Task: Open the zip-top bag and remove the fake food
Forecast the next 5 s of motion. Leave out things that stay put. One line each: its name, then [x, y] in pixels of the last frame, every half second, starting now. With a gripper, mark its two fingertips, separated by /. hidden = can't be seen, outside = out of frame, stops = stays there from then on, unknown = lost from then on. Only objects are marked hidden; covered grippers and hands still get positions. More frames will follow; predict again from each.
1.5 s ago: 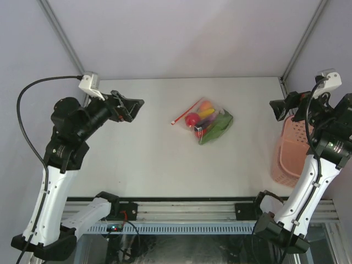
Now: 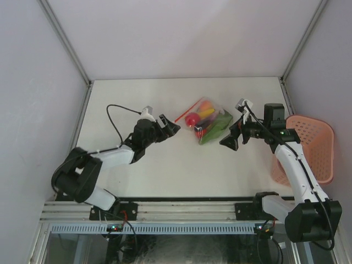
clear zip-top bag with orange zipper: [205, 120] [201, 118] [197, 115] [192, 116] [177, 128] [175, 136] [177, 143] [181, 140] [198, 142] [201, 142] [202, 143]
fake peach: [206, 107] [203, 104] [200, 101] [197, 101] [190, 115] [190, 122] [190, 127] [198, 129] [216, 132] [221, 134] [222, 135]
yellow fake banana: [205, 114] [201, 112] [197, 109] [194, 111] [184, 126] [185, 135] [189, 140] [192, 140] [207, 142] [210, 142] [211, 143]
red fake apple: [192, 119] [189, 117] [187, 115] [183, 116] [172, 129] [173, 138] [177, 143] [181, 141] [194, 142] [197, 141] [198, 143]
green fake leafy vegetable: [217, 128] [211, 128] [206, 128] [196, 131] [175, 141] [169, 149] [170, 152] [174, 149] [194, 152] [197, 151] [198, 152]
purple fake eggplant: [206, 122] [203, 122] [200, 122] [193, 126] [179, 138] [176, 147] [176, 151] [180, 150] [198, 152] stops
small red-orange fake fruit: [200, 132] [194, 130] [188, 127] [181, 126] [163, 133] [164, 141] [170, 146] [175, 143] [185, 142] [189, 141] [189, 143]
robot's left gripper: [168, 132]/[179, 127] [179, 121]/[185, 112] [181, 113]/[181, 112] [175, 104]/[175, 104] [169, 116]/[169, 117] [176, 134]/[176, 135] [180, 142]/[180, 142] [172, 128]/[176, 140] [176, 124]/[181, 135] [187, 131]/[189, 137] [189, 138]/[189, 138]
robot's right gripper: [220, 142]/[229, 129] [220, 141]/[230, 128] [221, 141]/[230, 128] [222, 145]/[227, 127] [209, 139]/[207, 120] [194, 137]/[191, 118] [184, 136]/[181, 126] [187, 129]/[187, 129] [198, 128]/[198, 128] [200, 127]/[200, 127] [201, 132]/[201, 127]

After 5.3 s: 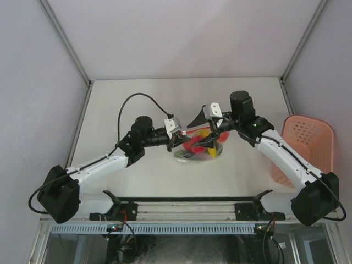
clear zip-top bag with orange zipper: [201, 144] [201, 144] [200, 144] [199, 144] [197, 144] [195, 143] stops
fake peach: [221, 135] [219, 135] [219, 135] [218, 135] [216, 134] [214, 134] [213, 134] stops
yellow fake banana: [211, 144] [210, 146] [210, 146] [209, 146] [207, 145] [205, 144] [203, 143] stops
red fake apple: [198, 144] [197, 146] [197, 145] [196, 145] [194, 143] [192, 142] [190, 141] stops
green fake leafy vegetable: [196, 153] [196, 154] [195, 154] [195, 154] [193, 154] [190, 153] [189, 151] stops
purple fake eggplant: [199, 153] [198, 155] [197, 155] [197, 155] [194, 154] [191, 154] [189, 152] [188, 151] stops
small red-orange fake fruit: [189, 144] [188, 146] [187, 145] [186, 145] [184, 144] [182, 143] [180, 141] [180, 139] stops
robot's left gripper: [191, 139]/[191, 139] [191, 142]/[191, 142] [190, 141]/[190, 141] [189, 140]/[189, 140] [187, 137]/[187, 137] [185, 135]/[185, 135] [183, 133]/[183, 133] [181, 132]/[181, 132] [180, 131]/[180, 131] stops
robot's right gripper: [191, 144]/[188, 127] [182, 138]/[181, 129] [182, 136]/[182, 132] [183, 134]/[183, 133] [189, 130]/[189, 129] [191, 128]/[191, 127] [194, 126]/[194, 125] [197, 125]/[197, 124] [199, 125]/[199, 124] [201, 126]/[201, 125] [203, 126]/[203, 125]

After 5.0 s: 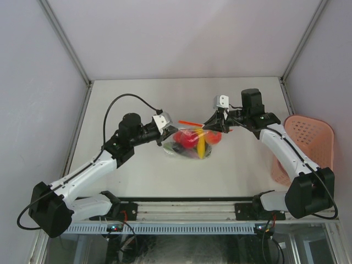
clear zip-top bag with orange zipper: [194, 140] [194, 140] [193, 140] [192, 140] [192, 140] [192, 140] [200, 134] [201, 130] [198, 131] stops
fake peach: [213, 136] [213, 136] [212, 137] [212, 137] [212, 137] [211, 137] [215, 136] [210, 136] [205, 137] [202, 139] [201, 139]
yellow fake banana: [201, 143] [201, 143] [200, 143] [200, 143] [199, 143] [199, 142] [202, 135] [200, 132] [197, 133] stops
red fake apple: [189, 139] [189, 139] [188, 139] [188, 139] [187, 138] [187, 138] [192, 130] [193, 124] [190, 125] [188, 127] [187, 127]
green fake leafy vegetable: [187, 149] [186, 149] [186, 149] [186, 148] [185, 148] [185, 148] [196, 149] [199, 149] [198, 149] stops
purple fake eggplant: [186, 150] [186, 150] [185, 149] [185, 148] [184, 148] [184, 148] [189, 142] [193, 139] [191, 140] stops
small red-orange fake fruit: [179, 137] [178, 136] [178, 136] [178, 135] [178, 135] [178, 135] [186, 131] hidden [186, 131] stops
robot's left gripper: [177, 129]/[177, 129] [177, 129]/[177, 129] [176, 127]/[176, 127] [175, 127]/[175, 127] [174, 126]/[174, 126] [172, 126]/[172, 126] [170, 123]/[170, 123] [179, 115]/[185, 121] [181, 122]/[188, 117] [183, 116]/[189, 109] [184, 116]/[188, 113]
robot's right gripper: [204, 126]/[204, 125] [206, 127]/[206, 126] [209, 127]/[209, 126] [211, 129]/[211, 128] [216, 130]/[216, 129] [223, 130]/[223, 129] [229, 129]/[229, 129] [219, 131]/[219, 131] [209, 132]/[210, 132] stops

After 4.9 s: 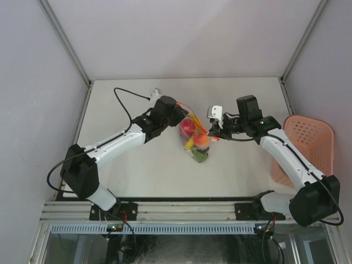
clear zip-top bag with orange zipper: [195, 131] [195, 132] [193, 129] [189, 125] [172, 113] [161, 118] [179, 134] [185, 134] [188, 137] stops
fake peach: [201, 139] [201, 140] [200, 137] [196, 134] [172, 126] [155, 129] [180, 143] [186, 144] [191, 148] stops
yellow fake banana: [195, 134] [194, 134] [193, 131] [190, 127] [176, 114] [167, 122] [183, 133] [189, 133] [190, 137] stops
red fake apple: [187, 127] [187, 127] [185, 124] [182, 121] [169, 107] [164, 114] [187, 125] [193, 125] [198, 129] [197, 128] [195, 128]
green fake leafy vegetable: [197, 150] [197, 150] [195, 148] [191, 144] [167, 123] [147, 124] [162, 134] [168, 135] [170, 136] [175, 128] [175, 126]
purple fake eggplant: [190, 141] [189, 141] [188, 139] [185, 135] [163, 119] [152, 119] [171, 130] [177, 129] [180, 130] [183, 124] [182, 123]
small red-orange fake fruit: [185, 132] [185, 132] [184, 130] [182, 127] [172, 106] [168, 113] hidden hidden hidden hidden hidden
robot's left gripper: [184, 115]/[187, 112] [187, 116]/[187, 116] [183, 111]/[183, 111] [178, 106]/[178, 106] [166, 95]/[166, 95] [176, 102]/[176, 102] [200, 116]/[200, 116] [206, 119]/[206, 119] [196, 122]/[200, 123] [181, 144]/[184, 145] [184, 144]/[186, 144]
robot's right gripper: [208, 134]/[208, 133] [207, 135]/[207, 134] [209, 132]/[209, 131] [209, 132]/[209, 131] [205, 140]/[206, 130] [202, 144]/[203, 137] [199, 134]/[199, 133] [200, 136]/[201, 135] [203, 138]/[205, 137] [195, 142]/[197, 140] [190, 147]/[195, 143]

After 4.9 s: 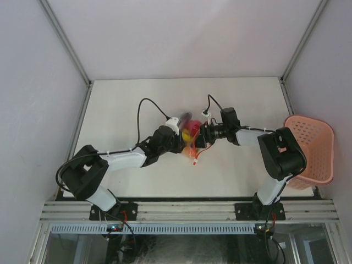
clear zip-top bag with orange zipper: [188, 136] [187, 136] [187, 136] [186, 135] [189, 134] [191, 132] [195, 130] [200, 128] [201, 130] stops
fake peach: [189, 150] [190, 150] [194, 148] [197, 147] [203, 142] [208, 139] [213, 138] [218, 136] [220, 133] [223, 131] [225, 129]
yellow fake banana: [188, 137] [187, 137] [188, 138] [189, 138] [189, 137] [191, 136] [195, 136] [199, 134] [202, 136] stops
red fake apple: [195, 128] [195, 128] [194, 128] [193, 127] [196, 126] [199, 125] [204, 124] [210, 123] [213, 124] [216, 126] [217, 126]
green fake leafy vegetable: [175, 126] [174, 126] [174, 125] [173, 125] [174, 127] [176, 129] [178, 128] [183, 126] stops
purple fake eggplant: [183, 123] [181, 123] [181, 123] [180, 123] [182, 124] [185, 125] [190, 124] [195, 123] stops
small red-orange fake fruit: hidden [188, 128] [188, 127] [188, 126] [190, 125] [193, 124] [198, 124] [205, 123] [206, 124] stops
robot's left gripper: [184, 144]/[186, 144] [179, 149]/[181, 150] [184, 153]/[185, 153] [184, 151]/[185, 152] [173, 143]/[178, 145] [168, 115]/[176, 117] [169, 110]/[175, 105] [167, 110]/[173, 103] [174, 112]/[180, 105] [174, 111]/[180, 106] [173, 108]/[181, 102]
robot's right gripper: [190, 147]/[195, 143] [191, 152]/[196, 147] [189, 155]/[196, 148] [191, 153]/[197, 147] [196, 148]/[201, 139] [205, 142]/[212, 133] [210, 142]/[217, 133] [214, 140]/[221, 130] [218, 138]/[224, 128] [220, 137]/[228, 127] [222, 135]/[229, 126]

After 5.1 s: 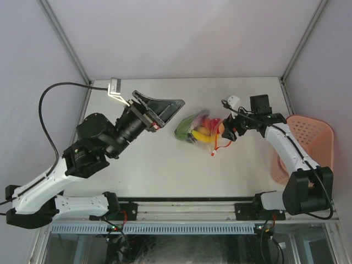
clear zip-top bag with orange zipper: [203, 131] [205, 132] [207, 133] [208, 133] [208, 133] [208, 133] [208, 133] [198, 131] [182, 130] [176, 133] [175, 137]
fake peach: [225, 129] hidden hidden [307, 136] [297, 148] [301, 152] [300, 151] [297, 150] stops
yellow fake banana: [203, 137] [204, 138] [206, 139] [206, 139] [206, 139] [206, 139] [206, 140] [197, 140] [174, 134] [167, 134] [167, 137]
red fake apple: [217, 126] [218, 126] [220, 126] [221, 127] [221, 127] [221, 127] [221, 127] [212, 129] [192, 134] [184, 138] [184, 141]
green fake leafy vegetable: [186, 125] [187, 125] [187, 125] [188, 125] [188, 125] [188, 125] [188, 125] [179, 123] hidden hidden hidden
purple fake eggplant: [197, 123] [198, 123] [199, 123] [199, 123] [199, 123] [199, 123] [199, 123] hidden [189, 129] [188, 131] [187, 134]
robot's left gripper: [174, 106]/[183, 101] [161, 109]/[175, 111] [165, 119]/[180, 128] [159, 117]/[175, 126] [162, 118]/[177, 128] [166, 132]/[175, 135] [165, 150]/[172, 150] [162, 148]/[169, 148] [157, 144]/[162, 145] [166, 143]/[169, 143] [166, 148]/[169, 147]
robot's right gripper: [223, 135]/[231, 125] [237, 128]/[246, 118] [285, 124]/[302, 121] [299, 132]/[316, 131] [292, 132]/[314, 129] [230, 138]/[230, 116] [227, 141]/[221, 123] [204, 131]/[204, 131] [179, 108]/[179, 107] [164, 135]/[164, 134] [167, 132]/[170, 126]

